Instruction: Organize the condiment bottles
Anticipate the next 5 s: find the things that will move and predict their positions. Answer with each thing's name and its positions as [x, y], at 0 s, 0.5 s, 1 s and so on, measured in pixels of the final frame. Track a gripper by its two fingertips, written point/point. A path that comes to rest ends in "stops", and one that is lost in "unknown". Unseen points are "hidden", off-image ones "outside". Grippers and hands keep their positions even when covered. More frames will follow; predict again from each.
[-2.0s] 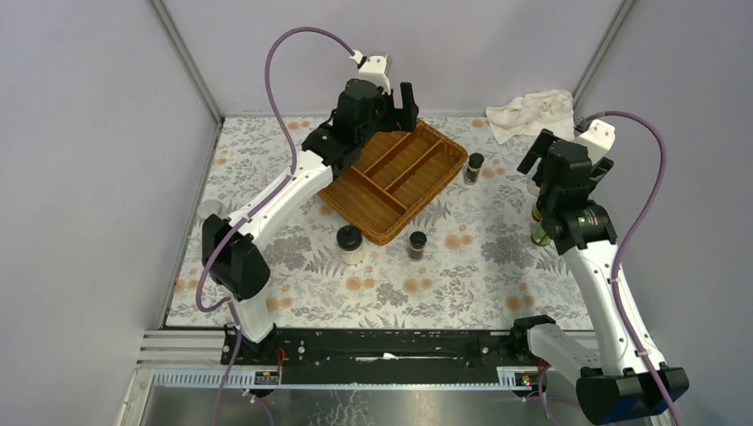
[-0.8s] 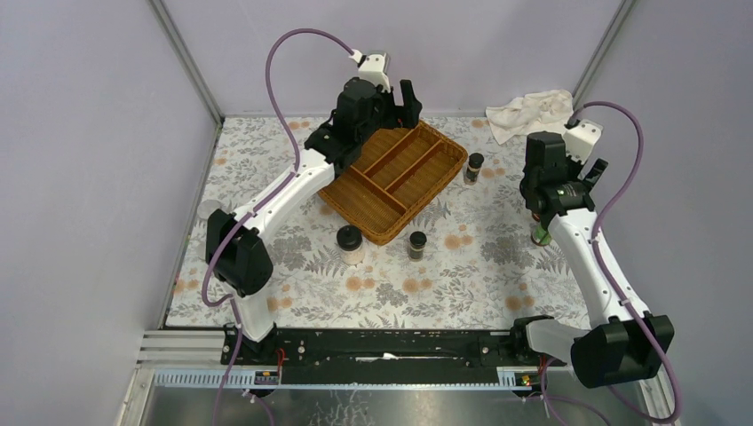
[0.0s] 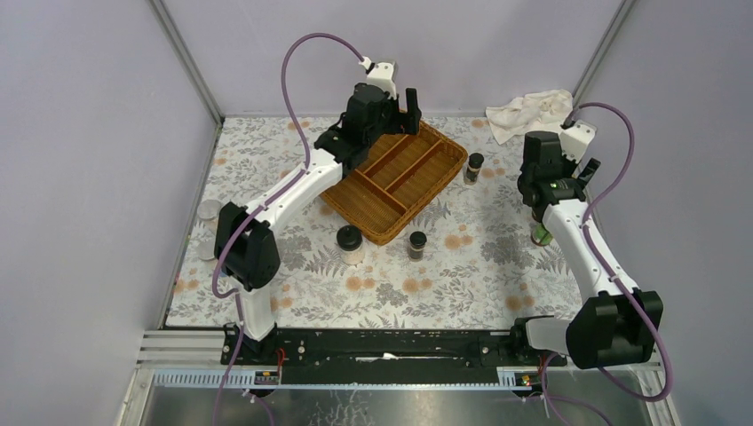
robot's right gripper: [545, 165]/[578, 184] [553, 167]/[580, 186] [550, 167]/[575, 185] [556, 168]/[579, 186] stops

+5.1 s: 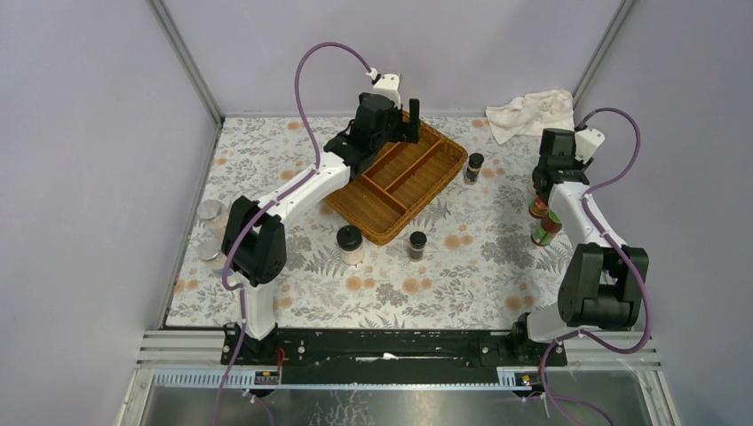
red sauce bottle with yellow cap: [546, 197] [537, 192] [521, 185] [500, 177] [470, 173] [438, 170] [401, 176] [383, 186] [378, 193] [379, 201] [380, 204]
robot's left gripper: [386, 118]/[419, 122] [383, 117]/[417, 121] [375, 107]/[410, 109] [361, 103]/[397, 102] [329, 84]/[366, 77] [297, 78]/[334, 67] [289, 72]/[327, 60] stops
robot's right gripper: [555, 172]/[566, 180] [544, 170]/[556, 177] [526, 160]/[539, 166] [501, 151]/[515, 155] [466, 144]/[480, 146] [429, 147]/[444, 145] [390, 157]/[404, 153] [367, 171]/[381, 166] [363, 178]/[377, 172] [365, 188]/[378, 182] [366, 191]/[379, 186]

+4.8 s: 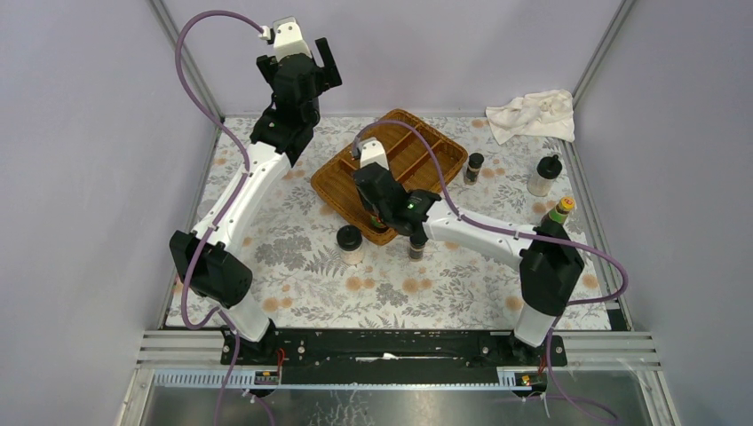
robot's left gripper: [286, 72]/[324, 60] [286, 72]/[324, 60] [289, 74]/[326, 62] [290, 76]/[328, 64] [290, 77]/[327, 64] [283, 83]/[319, 69] [237, 154]/[275, 135] [229, 214]/[264, 193] [216, 260]/[240, 227] [220, 275]/[233, 238] [210, 270]/[216, 233]
robot's right gripper: [366, 190]/[379, 185] [368, 192]/[381, 188] [369, 192]/[382, 188] [361, 187]/[390, 178] [362, 183]/[392, 175] [378, 160]/[410, 153] [383, 156]/[415, 149] [397, 144]/[429, 138] [405, 134]/[436, 129] [402, 142]/[433, 135] [401, 145]/[431, 138]

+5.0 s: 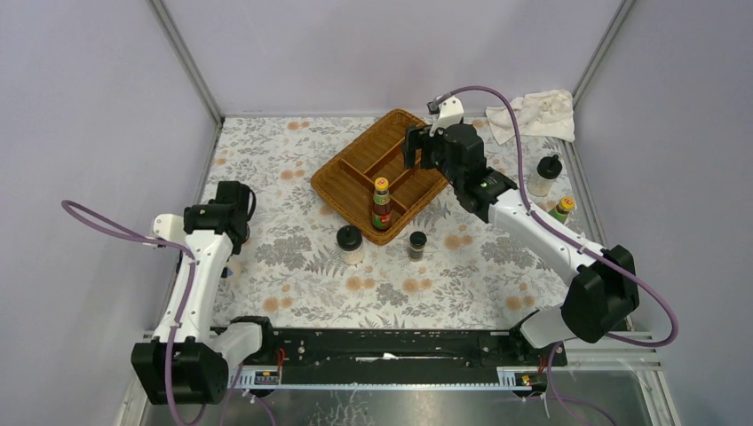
white shaker jar with blue label: [220, 260] [220, 260] [220, 260] [220, 260] [221, 260] [224, 261] [225, 260] [231, 259] [240, 254] hidden hidden
robot's left gripper: [208, 270]/[214, 233] [203, 270]/[209, 235] [204, 269]/[210, 235] [206, 268]/[211, 239] [207, 265]/[211, 242] [208, 265]/[213, 242] [209, 262]/[218, 240] [217, 258]/[230, 238] [227, 248]/[244, 230] [246, 236]/[267, 222] [260, 222]/[281, 210]

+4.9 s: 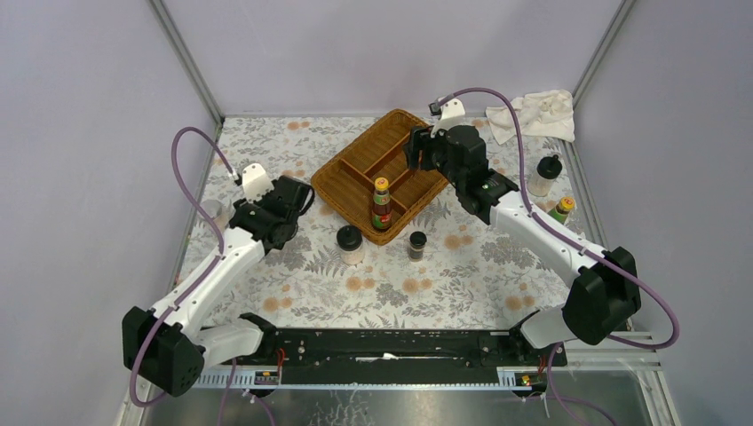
white shaker jar with blue label: hidden hidden [312, 169] [324, 156] [345, 137] [364, 134] [374, 130] [384, 123] [387, 122] stops
robot's left gripper: [259, 223]/[280, 211] [269, 203]/[292, 192] [286, 175]/[308, 166] [315, 135]/[338, 129] [328, 120]/[349, 115] [348, 118]/[368, 115] [361, 114]/[380, 113] [372, 106]/[391, 107] [376, 106]/[394, 109] stops
robot's right gripper: [403, 146]/[427, 140] [408, 143]/[432, 139] [411, 143]/[435, 139] [422, 134]/[447, 132] [426, 129]/[450, 128] [430, 128]/[454, 129] [434, 125]/[458, 126] [438, 127]/[462, 128] stops

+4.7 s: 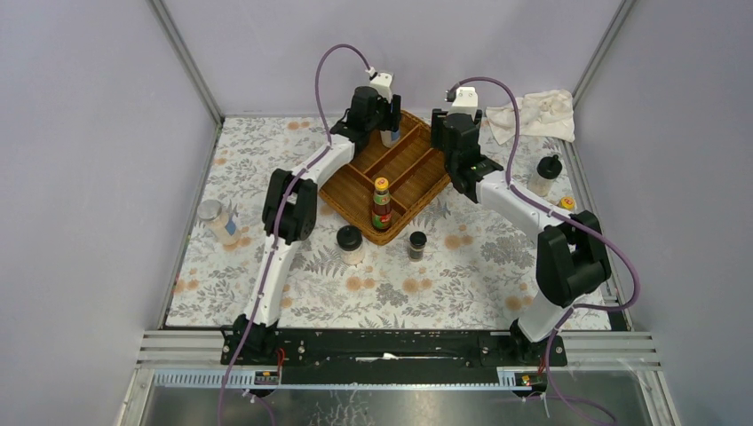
robot's left gripper: [380, 109]/[398, 113] [381, 108]/[399, 112] [379, 107]/[403, 113] [379, 108]/[403, 114] [356, 69]/[388, 72] [309, 99]/[343, 90] [259, 164]/[291, 145] [242, 215]/[268, 188] [231, 249]/[250, 216] [224, 249]/[240, 216] [225, 246]/[241, 217]

